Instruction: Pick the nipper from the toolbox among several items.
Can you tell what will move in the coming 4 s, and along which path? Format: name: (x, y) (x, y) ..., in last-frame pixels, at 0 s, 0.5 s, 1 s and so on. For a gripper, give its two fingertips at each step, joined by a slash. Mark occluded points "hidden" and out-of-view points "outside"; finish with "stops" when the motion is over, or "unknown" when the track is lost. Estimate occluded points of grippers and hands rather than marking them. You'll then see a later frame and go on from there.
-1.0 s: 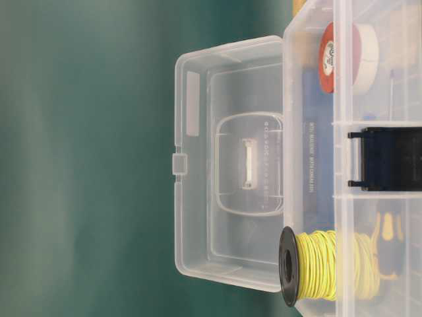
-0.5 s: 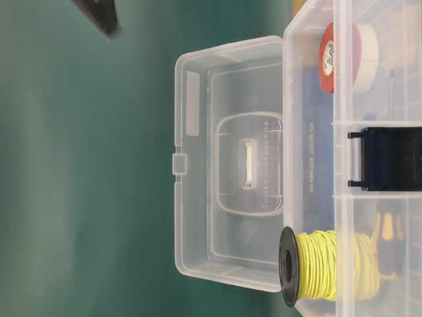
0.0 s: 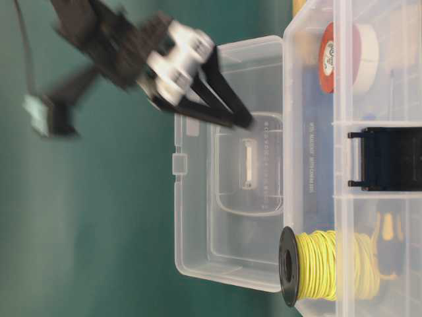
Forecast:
blue-handled nipper: (376, 158) (376, 158) (376, 158) (278, 153) (294, 131) (313, 108) hidden hidden hidden
black robot gripper: (248, 125)/(252, 122) (347, 158)/(344, 154) (378, 159)/(373, 157) (281, 150)/(276, 146) (294, 127)/(287, 126) (309, 103)/(300, 106) (418, 118)/(417, 121) (421, 109)/(421, 116) (220, 43)/(225, 41)

